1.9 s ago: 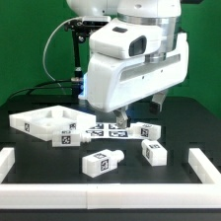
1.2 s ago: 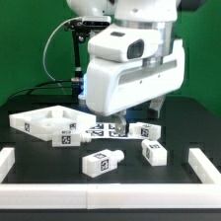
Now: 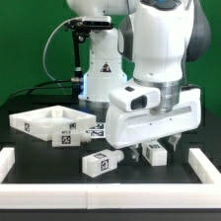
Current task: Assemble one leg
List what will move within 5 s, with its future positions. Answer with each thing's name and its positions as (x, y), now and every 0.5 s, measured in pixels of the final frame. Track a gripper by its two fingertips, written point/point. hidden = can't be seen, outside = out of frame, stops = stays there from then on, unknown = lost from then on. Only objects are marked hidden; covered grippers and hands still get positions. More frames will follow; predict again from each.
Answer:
white table leg with markers: (154, 152) (155, 152) (177, 129) (186, 129) (192, 132) (193, 137) stops
gripper: (139, 159)/(166, 151) (145, 161)/(166, 154) (172, 136)/(184, 134) (183, 132)/(194, 130) (189, 137)/(201, 136) (184, 140)/(206, 137) (158, 108)/(190, 106) (148, 113)/(180, 111) (106, 130)/(139, 128) (74, 141)/(109, 139) (82, 150)/(115, 151)

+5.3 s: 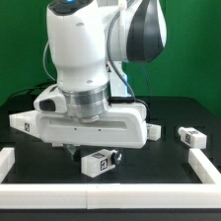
white table leg with markers: (100, 162) (81, 161) (62, 160) (60, 160) stops
gripper: (79, 160)/(112, 162) (85, 163)/(105, 164) (55, 162)/(69, 161) (53, 162)/(67, 161) (48, 119)/(78, 114) (47, 126)/(75, 116) (43, 125)/(66, 114) (30, 119)/(53, 111) (23, 118)/(45, 112) (10, 129)/(32, 122) (15, 127)/(24, 124)

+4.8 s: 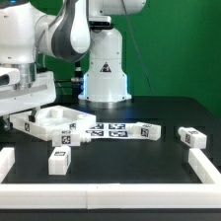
white square tabletop: (52, 123) (51, 122) (65, 113) (85, 108) (95, 121) (114, 132) (134, 143) (149, 160) (158, 165) (161, 169) (160, 169)
gripper: (10, 128)/(28, 122) (18, 125)/(20, 125) (29, 112)/(31, 112) (46, 108)/(48, 108) (47, 112)/(49, 112) (68, 122)/(71, 122) (77, 128)/(80, 128) (98, 149)/(101, 150) (101, 153)/(104, 153) (109, 160)/(112, 161) (101, 161)/(120, 164)

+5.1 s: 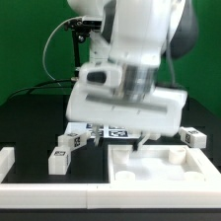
gripper: (103, 154)/(124, 157) (117, 126)/(152, 131) (155, 113)/(189, 118) (158, 115)/(191, 121) (166, 107)/(197, 115) (189, 113)/(218, 117) (190, 116)/(219, 118) (191, 117)/(219, 119) (183, 124)/(212, 124) (180, 126)/(209, 130) (188, 128)/(216, 134)

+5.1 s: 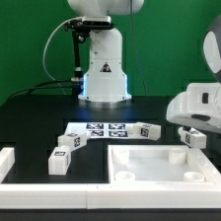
white table leg with markers: (193, 137) (193, 137) (193, 137) (193, 138) (191, 124) (190, 111) (196, 99) (201, 104) (201, 117) (195, 132) (193, 140)
gripper: (190, 130)/(218, 136) (190, 136)/(217, 139) (187, 138)/(214, 140) (181, 137)/(204, 139) (184, 126)/(197, 126) (183, 104)/(197, 105) (187, 93)/(204, 92) (192, 94)/(210, 93) (193, 104)/(210, 103) (180, 121)/(197, 121) (182, 130)/(199, 130)

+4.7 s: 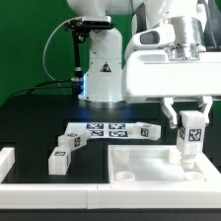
white table leg with markers: (191, 138) (194, 142) (197, 145) (200, 149) (201, 146) (201, 147) (201, 149) (200, 150) (199, 151) (199, 152) (199, 157)
gripper: (181, 127)/(198, 126) (185, 133)/(202, 132) (189, 139)/(206, 138) (192, 138)/(208, 137) (192, 139)/(209, 138) (189, 132)/(205, 132) (192, 138)/(208, 137) (192, 138)/(208, 137) (190, 138)/(206, 138) (190, 140)/(206, 139) (190, 146)/(206, 146)

